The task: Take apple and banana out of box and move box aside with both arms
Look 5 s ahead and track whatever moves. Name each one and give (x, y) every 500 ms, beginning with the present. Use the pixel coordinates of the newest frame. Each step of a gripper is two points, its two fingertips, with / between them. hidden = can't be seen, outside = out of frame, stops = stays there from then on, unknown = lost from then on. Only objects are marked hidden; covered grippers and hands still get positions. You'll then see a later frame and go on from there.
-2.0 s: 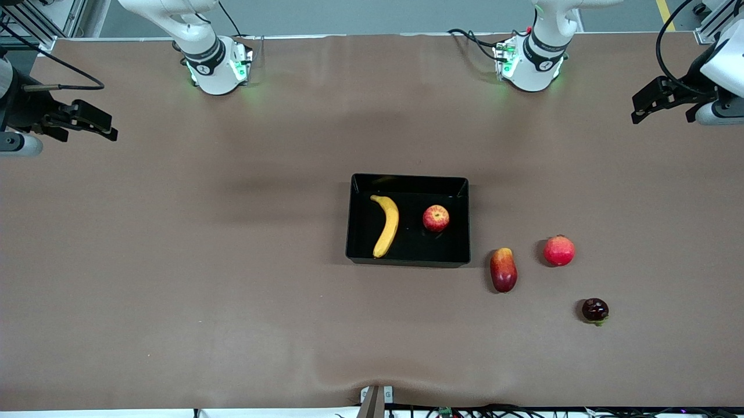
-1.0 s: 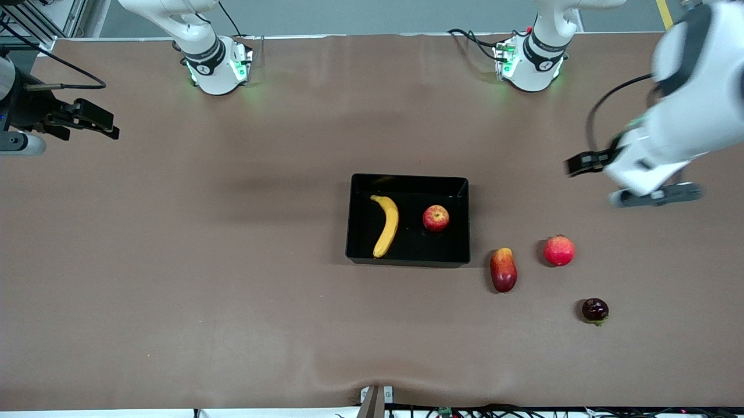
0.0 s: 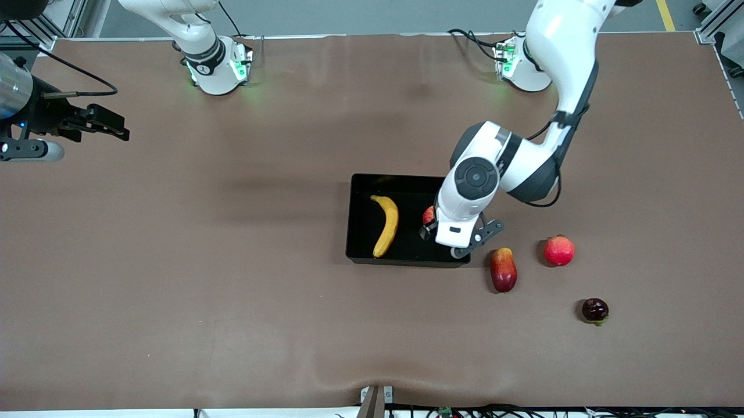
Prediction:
red-yellow apple: (436, 218) (436, 218) hidden hidden (495, 224) (511, 233) (540, 250) (569, 267) (569, 280) (558, 296) hidden
robot's left gripper: (430, 232)/(458, 214) (425, 231)/(450, 213) (425, 227)/(449, 211) (425, 228)/(445, 215) (450, 227)/(474, 212) (525, 236)/(551, 222) (566, 247)/(591, 234) (571, 267)/(598, 258) (556, 285)/(583, 282) (548, 298)/(576, 300) (539, 302)/(567, 306)

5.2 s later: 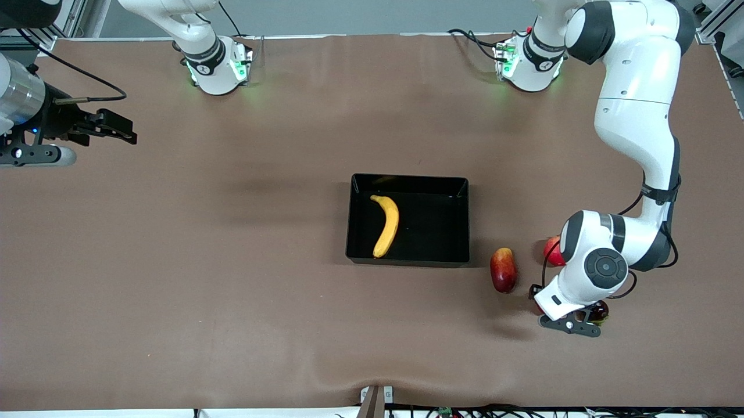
yellow banana: (387, 226) (387, 226) (387, 226) (387, 226) (387, 226) (387, 226) (385, 228) (381, 230) (392, 235) (451, 249) (523, 255)
robot's left gripper: (538, 300)/(566, 305) (528, 300)/(563, 308) (516, 288)/(554, 296) (420, 247)/(456, 245) (375, 227)/(408, 223) (374, 229)/(404, 223) (380, 229)/(397, 226) (379, 230)/(391, 228) (381, 229)/(395, 227) (455, 251)/(471, 250) (527, 260)/(543, 262)
robot's right gripper: (90, 141)/(134, 140) (90, 142)/(134, 140) (93, 143)/(137, 140) (93, 144)/(137, 141) (94, 144)/(138, 141) (94, 144)/(138, 141) (94, 144)/(138, 141) (95, 144)/(138, 141) (98, 146)/(141, 143) (162, 170)/(202, 163) (258, 211)/(294, 206)

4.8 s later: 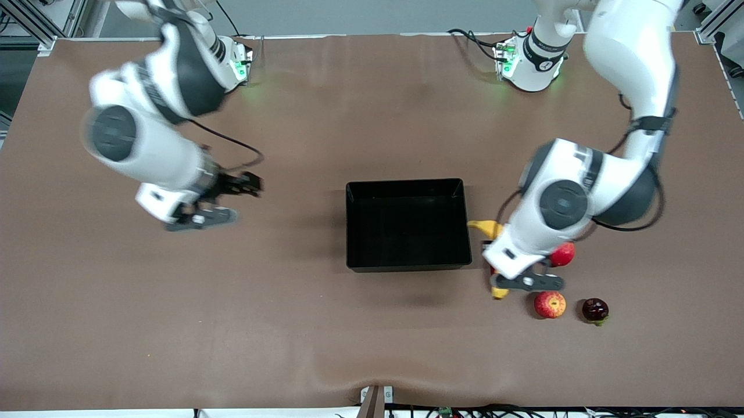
yellow banana: (496, 255) (564, 253) (603, 250) (595, 251) (587, 252) stops
black box: (408, 225) (408, 225) (408, 225) (410, 225) (412, 224) (409, 226) (376, 231) (306, 240) (225, 251) (187, 256) (167, 258)
robot's left gripper: (497, 258)/(512, 258) (565, 257)/(580, 261) (600, 254)/(614, 261) (588, 254)/(600, 260) (583, 254)/(596, 261) (603, 255)/(637, 270) (650, 216)/(696, 225) (623, 170)/(670, 167) (636, 160)/(684, 155) stops
robot's right gripper: (216, 199)/(254, 193) (299, 228)/(332, 224) (332, 237)/(363, 234) (338, 231)/(369, 227) (346, 230)/(364, 228) (353, 228)/(354, 228) (318, 237)/(320, 237) (237, 225)/(238, 225) (161, 242)/(163, 242) (122, 262)/(124, 262) (98, 257)/(99, 257)

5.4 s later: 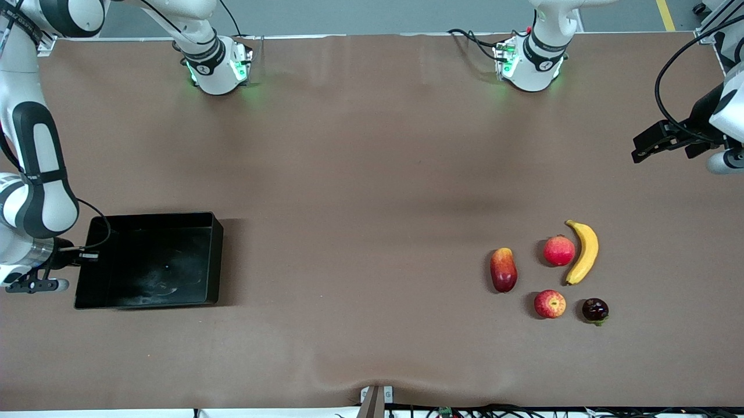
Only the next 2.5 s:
robot's right gripper: (100, 264)/(102, 264) (91, 262)/(108, 261) (83, 258)/(116, 254) (97, 225)/(134, 222) (76, 172)/(119, 168) (54, 140)/(101, 138)

